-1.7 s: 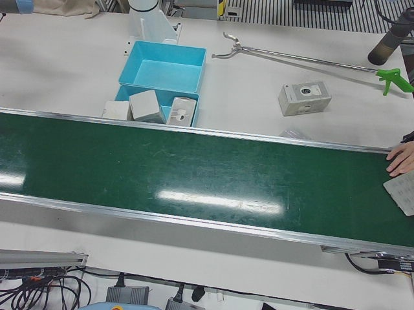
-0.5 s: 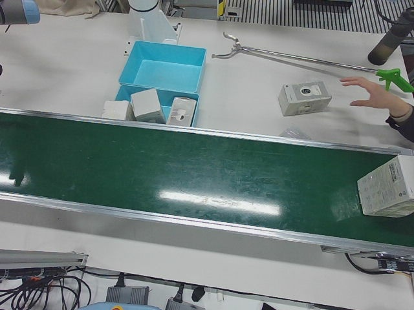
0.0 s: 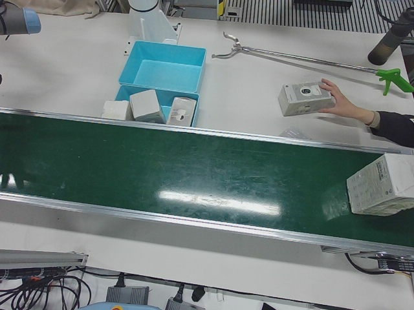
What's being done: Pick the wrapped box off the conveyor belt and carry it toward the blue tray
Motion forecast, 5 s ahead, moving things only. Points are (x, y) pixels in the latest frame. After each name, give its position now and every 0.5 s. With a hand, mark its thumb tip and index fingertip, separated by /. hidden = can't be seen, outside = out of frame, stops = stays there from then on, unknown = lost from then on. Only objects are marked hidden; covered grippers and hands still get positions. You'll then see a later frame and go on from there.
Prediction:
large wrapped white box: (386, 184) (370, 182) (354, 180) (339, 178) (327, 177) (311, 175) (294, 173) (276, 171) (261, 169) (246, 167) (229, 165)
small wrapped white box: (306, 98) (354, 69) (390, 90) (409, 117) (405, 132) (404, 136) (405, 136) (405, 137) (404, 139) (403, 141) (394, 139)
human hand: (318, 111)/(320, 86) (347, 99)/(355, 75) (386, 99)/(386, 83) (412, 107)/(406, 98) (413, 122)/(408, 113) (413, 126)/(409, 117) (413, 127)/(410, 118) (413, 127)/(410, 118) (413, 127)/(410, 117) (413, 127)/(410, 116) (405, 127)/(401, 113)

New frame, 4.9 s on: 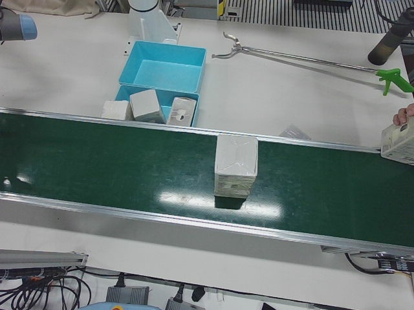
large wrapped white box: (235, 165) (214, 163) (193, 161) (175, 159) (162, 158) (151, 157) (136, 155) (120, 154) (103, 151) (86, 149) (74, 148)
small wrapped white box: (402, 142) (374, 132) (346, 121) (353, 119) (357, 120) (361, 122) (363, 127) (363, 132) stops
human hand: (413, 127)/(410, 115) (385, 128)/(378, 108) (357, 129)/(346, 101) (376, 119)/(352, 112) (376, 119)/(354, 114) (370, 121)/(354, 113) (367, 129)/(355, 122) (365, 138)/(356, 134) (364, 141)/(356, 138) stops

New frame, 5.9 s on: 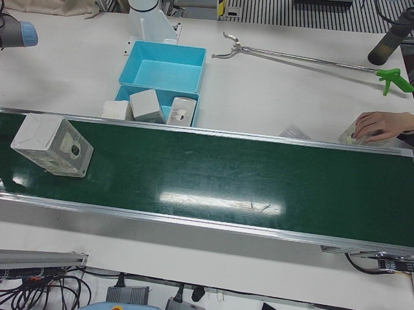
large wrapped white box: (52, 145) (39, 144) (26, 142) (16, 141) (8, 140) (8, 140) (29, 129) (69, 106) (109, 84) (140, 77) (162, 88)
human hand: (364, 141)/(356, 138) (364, 141)/(356, 138) (364, 141)/(356, 138) (364, 141)/(356, 138) (364, 141)/(356, 138) (364, 141)/(356, 138) (367, 140)/(356, 136) (371, 139)/(357, 131) (376, 139)/(357, 126) stops
white five-fingered robot hand: outside outside outside outside outside outside outside outside outside (130, 59)/(143, 85) (150, 55)/(158, 92)

